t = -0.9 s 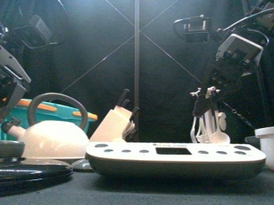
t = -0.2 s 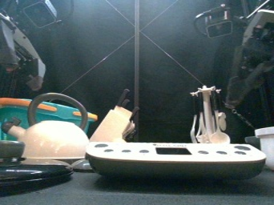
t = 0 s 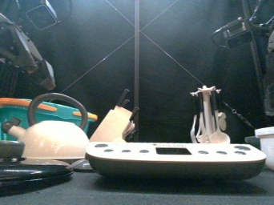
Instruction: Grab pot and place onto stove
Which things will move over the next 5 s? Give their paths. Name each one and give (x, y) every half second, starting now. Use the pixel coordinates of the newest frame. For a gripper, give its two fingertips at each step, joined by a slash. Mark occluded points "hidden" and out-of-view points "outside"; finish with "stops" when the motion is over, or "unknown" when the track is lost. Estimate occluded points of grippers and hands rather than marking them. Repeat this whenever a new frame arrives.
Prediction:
white pot with dark handles: (271, 149) (271, 149) (271, 149) (264, 138) (228, 103) (196, 88) (172, 95) (162, 104) (157, 112) (161, 117) (158, 117)
left gripper: (51, 89)/(33, 71) (71, 80)/(59, 63) (79, 73)/(71, 56) (81, 70)/(74, 53) (81, 69)/(74, 52) (81, 69)/(74, 52) (80, 71)/(73, 53) (79, 72)/(72, 55) (79, 73)/(72, 56) (78, 75)/(71, 58) (77, 76)/(71, 58)
right gripper: (267, 113)/(271, 115) outside outside outside (225, 89)/(227, 92) (207, 88)/(209, 91) (186, 95)/(188, 98) (177, 104)/(179, 107) (174, 110)/(176, 113) (175, 116)/(177, 119) (171, 115)/(173, 118)

